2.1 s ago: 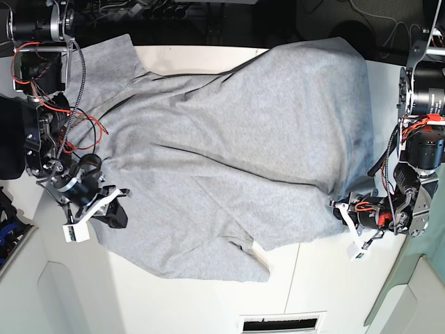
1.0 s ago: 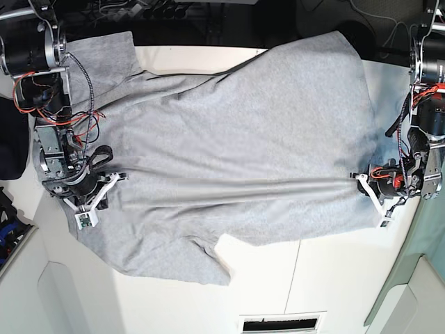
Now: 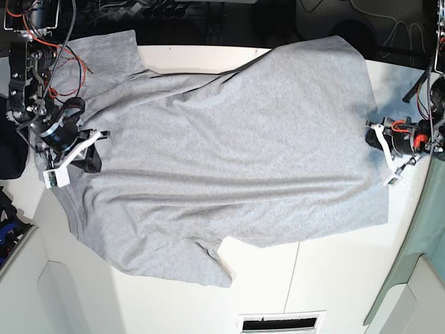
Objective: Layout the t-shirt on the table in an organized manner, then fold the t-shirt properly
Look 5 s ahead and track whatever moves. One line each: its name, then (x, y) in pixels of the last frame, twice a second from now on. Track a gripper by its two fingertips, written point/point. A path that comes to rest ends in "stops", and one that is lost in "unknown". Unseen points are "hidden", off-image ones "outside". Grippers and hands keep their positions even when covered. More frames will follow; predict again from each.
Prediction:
grey t-shirt: (213, 152) (207, 155) (208, 161) (208, 167) (209, 172) (209, 172) (209, 172) (207, 172) (202, 174) (203, 178) (211, 188)
robot's left gripper: (362, 143)/(361, 142) (345, 158)/(345, 158) (365, 196)/(364, 196) (378, 198)/(376, 198) (398, 134)/(392, 132) (382, 81)/(373, 80) (360, 70)/(351, 70) (357, 78)/(357, 78) (395, 104)/(394, 104) (394, 154)/(393, 154) (382, 151)/(381, 150)
robot's right gripper: (98, 178)/(97, 178) (83, 145)/(82, 145) (84, 169)/(84, 169) (59, 168)/(59, 168) (50, 107)/(37, 103) (53, 93)/(41, 89) (63, 82)/(52, 78) (75, 82)/(74, 82) (28, 94)/(27, 94) (16, 150)/(15, 149) (59, 192)/(57, 192)

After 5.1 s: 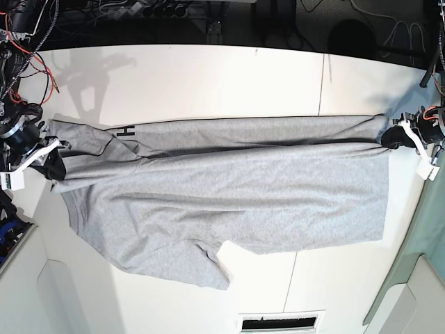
grey t-shirt: (212, 190) (212, 190) (212, 190) (214, 190) (217, 186) (215, 165) (206, 149) (200, 145) stops
robot's left gripper: (383, 147)/(382, 147) (384, 149)/(378, 147) (387, 147)/(377, 147) (379, 142)/(363, 143) (378, 136)/(377, 136) (389, 108)/(389, 108) (389, 101)/(386, 99) (382, 109)/(375, 107) (396, 150)/(378, 143) (408, 180)/(395, 186) (382, 185)/(369, 194)
robot's right gripper: (59, 183)/(58, 183) (64, 176)/(50, 171) (40, 166)/(28, 159) (64, 162)/(49, 153) (74, 149)/(73, 148) (64, 119)/(63, 118) (41, 93)/(40, 93) (30, 140)/(20, 134) (45, 237)/(31, 230) (69, 200)/(56, 195) (77, 200)/(64, 196)

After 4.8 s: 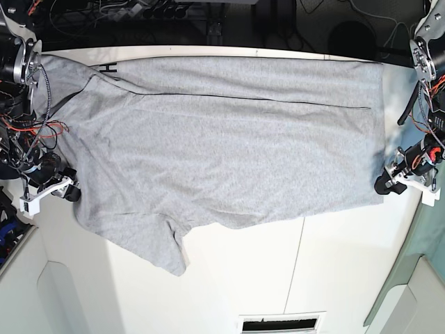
grey t-shirt: (200, 145) (200, 145) (197, 148) (196, 136) (193, 125) (194, 125) (194, 125) (195, 122) (193, 107) (192, 103) (192, 100)
robot's left gripper: (390, 183)/(377, 192) (367, 187)/(366, 187) (370, 191)/(370, 192) (377, 169)/(376, 169) (379, 153)/(378, 153) (377, 144)/(376, 144) (377, 144)/(376, 144) (386, 151)/(385, 151) (388, 132)/(387, 131) (387, 106)/(379, 103) (393, 117)/(379, 115)
robot's right gripper: (75, 200)/(63, 195) (78, 200)/(67, 197) (63, 225)/(63, 225) (37, 183)/(36, 183) (32, 172)/(22, 169) (50, 234)/(32, 227) (108, 206)/(100, 206) (95, 219)/(94, 219) (53, 169)/(52, 169) (69, 120)/(54, 123) (70, 142)/(54, 143)

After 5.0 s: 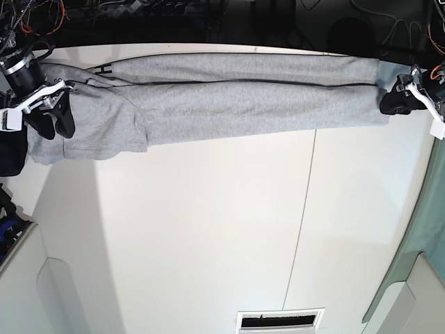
grey t-shirt: (192, 100) (192, 99) (191, 99) (188, 101) (183, 106) (178, 111) (167, 109) (167, 109) (167, 110) (163, 116) (162, 126)
robot's left gripper: (393, 117)/(379, 115) (383, 105)/(368, 107) (370, 90)/(356, 92) (356, 91)/(354, 91) (388, 131)/(386, 130) (302, 128)/(300, 126) (214, 126)/(198, 112) (194, 113)/(178, 97) (249, 141)/(231, 130) (261, 142)/(243, 132) (321, 138)/(303, 130)
robot's right gripper: (70, 142)/(54, 143) (90, 125)/(75, 125) (96, 111)/(82, 109) (96, 115)/(82, 113) (94, 119)/(81, 116) (94, 119)/(81, 116) (93, 123)/(80, 120) (62, 150)/(39, 145) (62, 127)/(44, 121) (84, 131)/(77, 128) (53, 182)/(51, 182)

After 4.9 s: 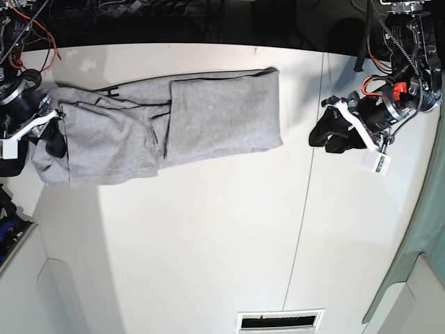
grey t-shirt: (157, 126) (176, 127) (189, 127) (192, 124) (203, 130) (225, 129) (247, 127) (249, 127) (258, 126) stops
robot's left gripper: (323, 152)/(305, 144) (320, 120)/(303, 112) (321, 121)/(303, 113) (229, 94)/(228, 93) (226, 110)/(224, 109) (271, 166)/(270, 165) (273, 172)/(272, 172) (306, 153)/(305, 152) (281, 153)/(280, 152) (287, 172)/(286, 172) (323, 141)/(322, 140)
robot's right gripper: (59, 164)/(57, 163) (159, 181)/(156, 182) (235, 145)/(211, 165) (157, 232)/(157, 232) (180, 196)/(180, 196) (190, 151)/(189, 151) (212, 128)/(212, 128) (173, 161)/(173, 161) (214, 120)/(214, 121) (211, 130)/(210, 130) (157, 110)/(156, 110)

